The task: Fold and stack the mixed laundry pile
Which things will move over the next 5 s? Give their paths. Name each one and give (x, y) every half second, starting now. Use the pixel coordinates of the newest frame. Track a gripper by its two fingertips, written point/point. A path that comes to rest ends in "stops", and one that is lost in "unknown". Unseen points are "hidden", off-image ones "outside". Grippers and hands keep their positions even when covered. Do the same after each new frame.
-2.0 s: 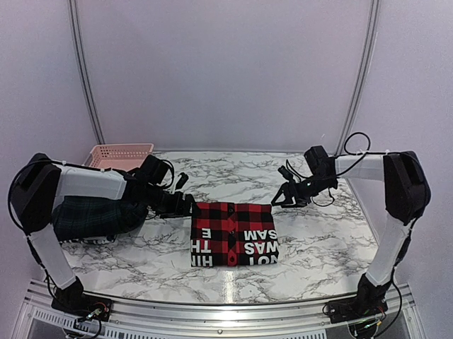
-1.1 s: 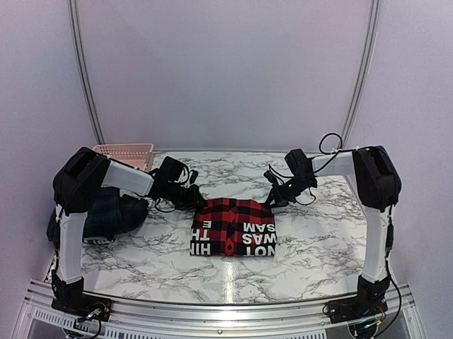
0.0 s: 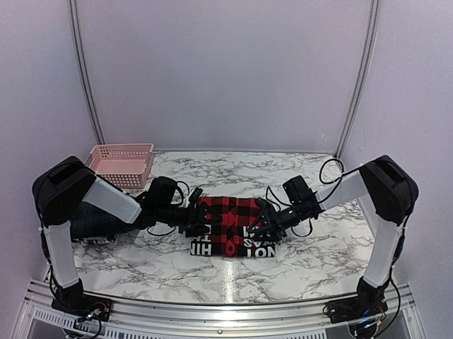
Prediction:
red and black plaid shirt: (233, 227) (233, 227) (233, 227) (234, 227) (238, 228) (246, 229) (254, 229) (274, 223) (319, 197) (300, 180) (251, 212)
robot's left gripper: (208, 230)/(221, 220) (183, 149)/(204, 151) (243, 216)/(255, 236) (268, 248)/(269, 256) (275, 249)/(275, 249) (278, 247)/(278, 247) (269, 231)/(275, 247) (231, 187)/(255, 207) (175, 191)/(201, 204) (153, 189)/(178, 200) (142, 192)/(168, 196)
robot's right gripper: (249, 231)/(256, 239) (276, 149)/(294, 149) (288, 198)/(306, 206) (286, 218)/(299, 231) (279, 222)/(290, 237) (266, 221)/(273, 236) (267, 228)/(267, 229) (290, 216)/(290, 216) (334, 174)/(335, 174) (267, 195)/(267, 195) (199, 233)/(212, 227)

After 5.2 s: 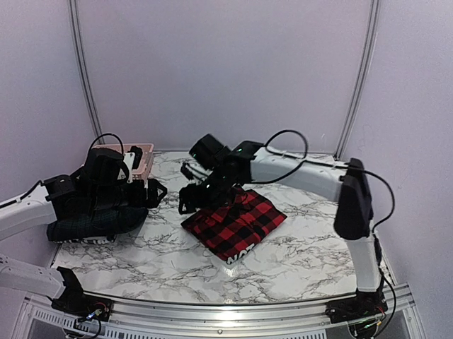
red and black plaid shirt: (234, 222) (237, 222) (234, 230) (231, 238) (229, 243) (229, 243) (229, 243) (229, 242) (228, 240) (226, 237) (225, 237)
robot's left gripper: (141, 190)/(167, 191) (181, 222)/(202, 222) (181, 218)/(201, 213) (190, 214)/(200, 213) (195, 218)/(204, 218) (190, 219)/(200, 219) (194, 219)/(198, 219) (190, 215)/(197, 215) (194, 220)/(195, 220) (190, 212)/(190, 212) (182, 215)/(190, 215)
robot's right gripper: (183, 210)/(202, 206) (245, 206)/(256, 206) (240, 249)/(249, 248) (271, 231)/(281, 232) (269, 242)/(277, 242) (267, 235)/(271, 236) (268, 235)/(268, 235) (267, 227)/(267, 227) (266, 227)/(266, 227) (264, 216)/(264, 216) (260, 223)/(263, 223)

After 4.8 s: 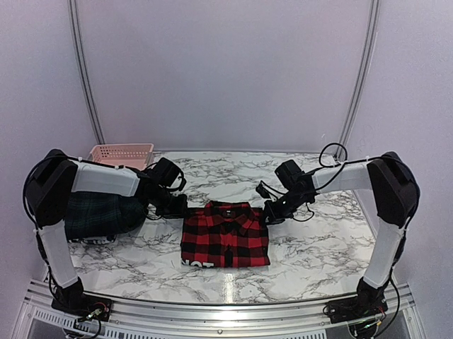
red and black plaid shirt: (225, 237) (225, 237) (224, 235) (223, 233) (221, 229) (222, 223) (224, 222) (224, 222) (224, 222) (225, 219) (225, 217)
robot's left gripper: (184, 216)/(189, 216) (184, 213)/(190, 213) (182, 215)/(190, 214) (186, 213)/(186, 213) (179, 207)/(179, 207) (176, 209)/(184, 209) (155, 175)/(177, 167) (144, 198)/(165, 186) (137, 206)/(157, 192) (144, 217)/(161, 203) (164, 216)/(180, 197)
robot's right gripper: (261, 223)/(261, 223) (262, 220)/(265, 219) (262, 221)/(263, 221) (262, 220)/(262, 220) (258, 211)/(258, 211) (254, 206)/(260, 205) (233, 188)/(242, 183) (192, 251)/(196, 243) (192, 255)/(195, 249) (193, 239)/(193, 239) (192, 222)/(192, 222)

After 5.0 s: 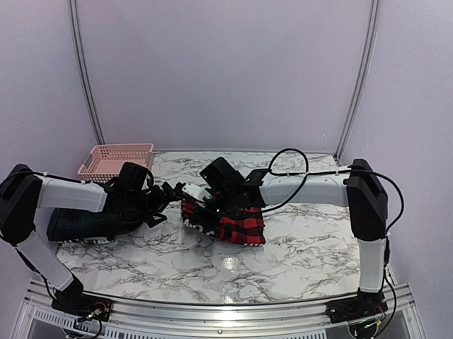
red and black plaid shirt: (225, 217) (224, 217) (214, 218) (201, 220) (189, 221) (167, 215) (152, 209) (139, 205) (142, 214) (146, 218) (153, 218)
robot's left gripper: (166, 217)/(182, 198) (188, 221)/(202, 203) (201, 218)/(206, 209) (197, 219)/(205, 212) (179, 207)/(190, 206) (153, 185)/(165, 186) (134, 164)/(148, 164) (117, 169)/(129, 167) (114, 180)/(127, 178) (126, 179)/(138, 176) (131, 179)/(142, 176)
robot's right gripper: (191, 222)/(191, 222) (190, 220)/(190, 220) (189, 221)/(190, 220) (199, 221)/(208, 210) (223, 207)/(244, 190) (235, 206)/(256, 191) (235, 208)/(256, 193) (231, 214)/(252, 199) (198, 225)/(212, 215) (174, 216)/(181, 208) (174, 221)/(179, 218)

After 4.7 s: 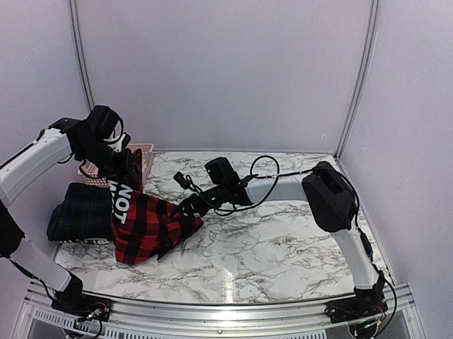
red and black plaid shirt: (147, 218) (158, 219) (212, 198) (233, 222) (227, 229) (220, 228) (221, 227) stops
robot's left gripper: (129, 179)/(140, 176) (139, 180)/(150, 177) (203, 171)/(214, 167) (222, 214)/(230, 209) (184, 214)/(203, 201) (155, 206)/(175, 193) (163, 209)/(182, 206) (173, 205)/(186, 205) (182, 203)/(194, 203) (200, 194)/(208, 194) (209, 204)/(213, 205)
robot's right gripper: (171, 218)/(180, 211) (180, 221)/(180, 221) (227, 168)/(227, 168) (250, 193)/(250, 193) (227, 195)/(227, 195) (204, 196)/(204, 196) (230, 197)/(242, 190) (230, 205)/(245, 202) (202, 174)/(218, 173) (259, 183)/(272, 187) (254, 222)/(263, 225)

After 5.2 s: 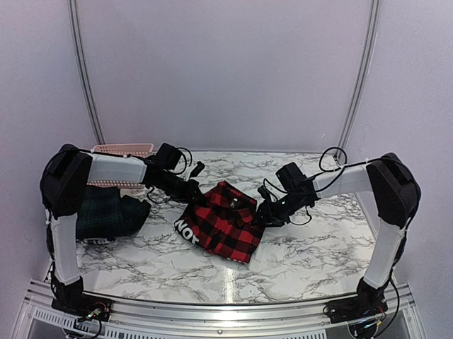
red and black plaid shirt: (222, 224) (219, 221) (229, 220) (230, 220) (229, 220) (226, 221) (225, 221) (225, 221) (224, 221) (222, 218) (218, 214)
robot's left gripper: (204, 201)/(204, 201) (182, 193)/(192, 193) (176, 217)/(184, 216) (184, 217)/(191, 217) (190, 225)/(190, 225) (167, 235)/(178, 235) (191, 180)/(200, 180) (192, 191)/(201, 194) (193, 195)/(194, 196) (188, 186)/(194, 184) (168, 169)/(187, 166)
robot's right gripper: (252, 224)/(259, 226) (254, 223)/(259, 223) (263, 217)/(269, 217) (258, 207)/(266, 207) (253, 221)/(259, 221) (252, 221)/(258, 221) (257, 210)/(265, 209) (260, 217)/(269, 216) (261, 215)/(269, 214) (262, 212)/(270, 210) (244, 196)/(256, 195)

